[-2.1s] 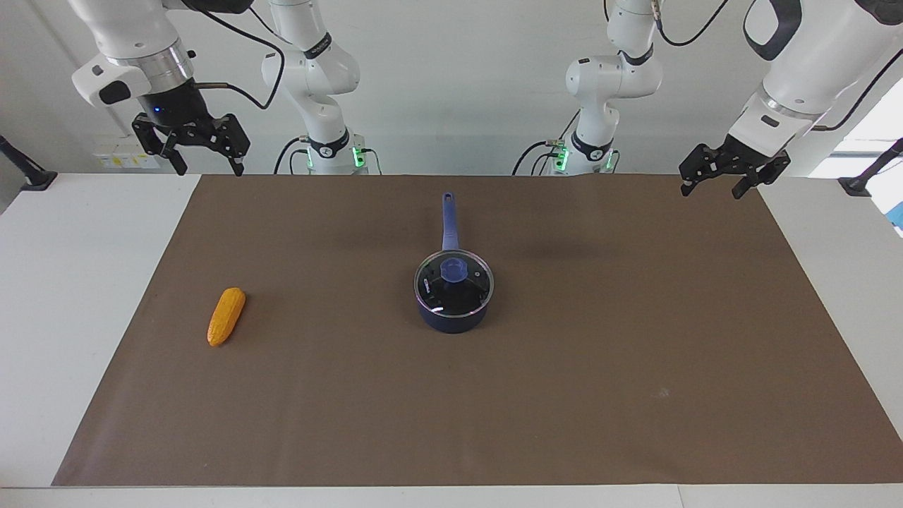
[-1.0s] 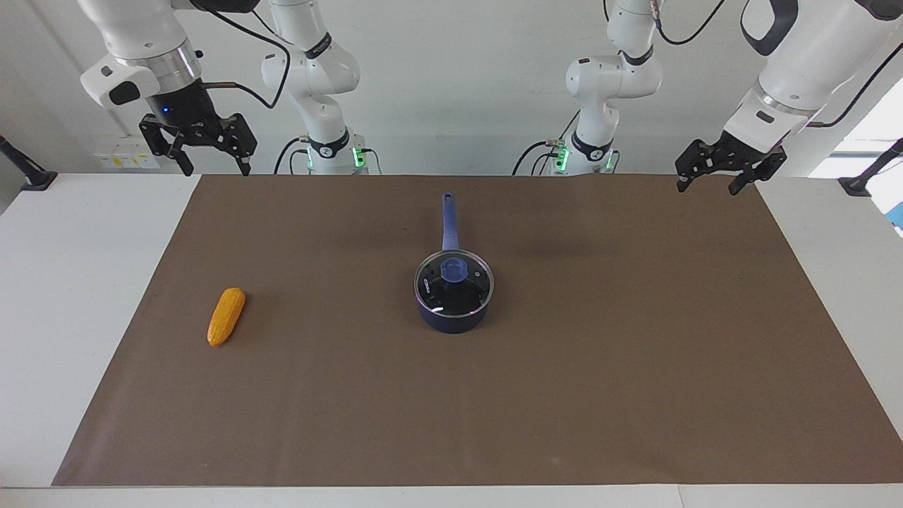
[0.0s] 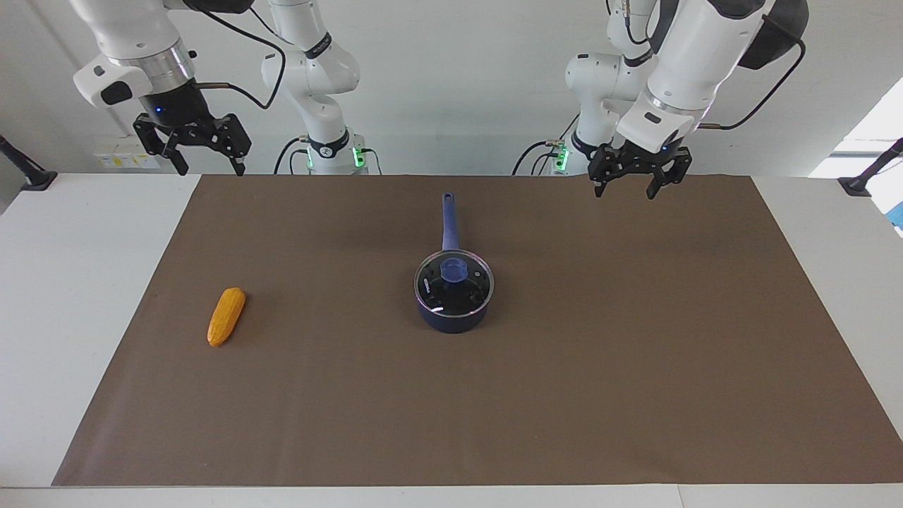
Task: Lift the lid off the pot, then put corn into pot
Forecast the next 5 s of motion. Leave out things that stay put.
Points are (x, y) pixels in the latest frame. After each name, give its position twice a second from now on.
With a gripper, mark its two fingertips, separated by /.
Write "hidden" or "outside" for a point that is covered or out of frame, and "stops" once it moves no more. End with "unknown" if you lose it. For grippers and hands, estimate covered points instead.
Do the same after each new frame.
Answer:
yellow corn cob: (226, 316) (226, 316) (226, 316) (226, 316) (226, 316) (226, 316) (226, 316) (233, 319) (231, 320) (231, 320) (215, 279)
glass lid with blue knob: (453, 282) (453, 282) (453, 282) (453, 282) (453, 282) (453, 282) (453, 282) (453, 282) (453, 282) (452, 282) (488, 272)
robot's left gripper: (598, 193)/(647, 194) (550, 203)/(597, 205) (492, 228)/(536, 227) (454, 256)/(497, 253) (443, 262)/(485, 257) (433, 265)/(473, 260) (432, 273)/(472, 266) (434, 274)/(470, 268) (439, 274)/(464, 270) (442, 270)/(468, 265) (482, 257)/(509, 252)
robot's right gripper: (186, 171)/(239, 172) (195, 206)/(244, 207) (206, 267)/(251, 270) (199, 311)/(240, 314) (201, 316)/(240, 320) (205, 319)/(241, 323) (217, 322)/(234, 324) (223, 325)/(239, 325) (221, 326)/(238, 326) (212, 316)/(230, 316) (208, 278)/(228, 277)

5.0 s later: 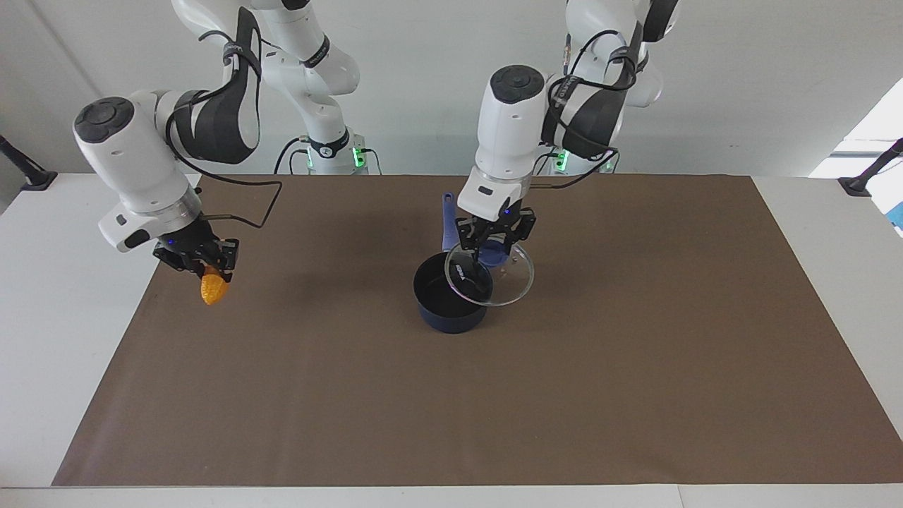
yellow corn cob: (214, 277) (274, 273) (343, 265) (404, 264) (441, 280) (460, 290) (456, 293) (454, 294) (453, 294) (447, 295) (440, 298)
glass lid with blue knob: (490, 271) (564, 276) (603, 282) (651, 285) (691, 275) (687, 262) (667, 283) (659, 289) stops
robot's left gripper: (487, 256)/(514, 252) (552, 262)/(581, 258) (618, 272)/(647, 269) (674, 269)/(703, 268) (687, 248)/(715, 250) (674, 257)/(700, 259) (659, 273)/(684, 275) (653, 279)/(678, 282) (651, 278)/(681, 282) (660, 276)/(700, 281) (683, 258)/(728, 259)
robot's right gripper: (209, 277)/(229, 276) (269, 275)/(289, 273) (371, 263)/(390, 264) (421, 277)/(439, 276) (453, 289)/(470, 288) (448, 294)/(465, 293) (448, 296)/(465, 295) (446, 297)/(462, 296) (444, 296)/(460, 295) (438, 295)/(466, 294) (427, 290)/(469, 288)

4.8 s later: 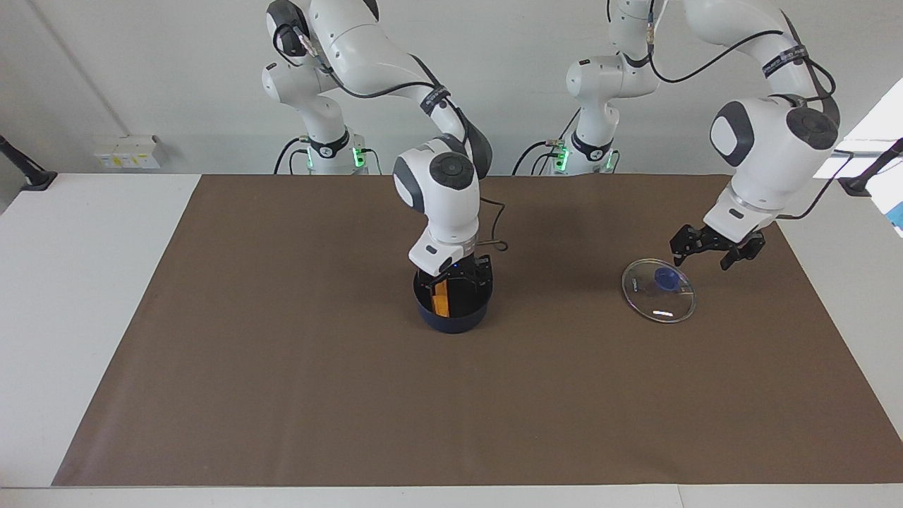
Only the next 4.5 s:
robot's left gripper: (679, 263)/(722, 266) (666, 256)/(712, 258) (682, 225)/(732, 228) (697, 204)/(747, 206) (697, 201)/(746, 204) (697, 200)/(747, 203) (695, 195)/(745, 198) stops
robot's right gripper: (435, 293)/(475, 290) (381, 269)/(427, 269) (295, 220)/(345, 220) (248, 177)/(299, 179) (217, 171)/(265, 174) (238, 170)/(289, 172) (221, 166)/(271, 169) (215, 165)/(266, 167) (203, 164)/(254, 167) (206, 164)/(256, 167)

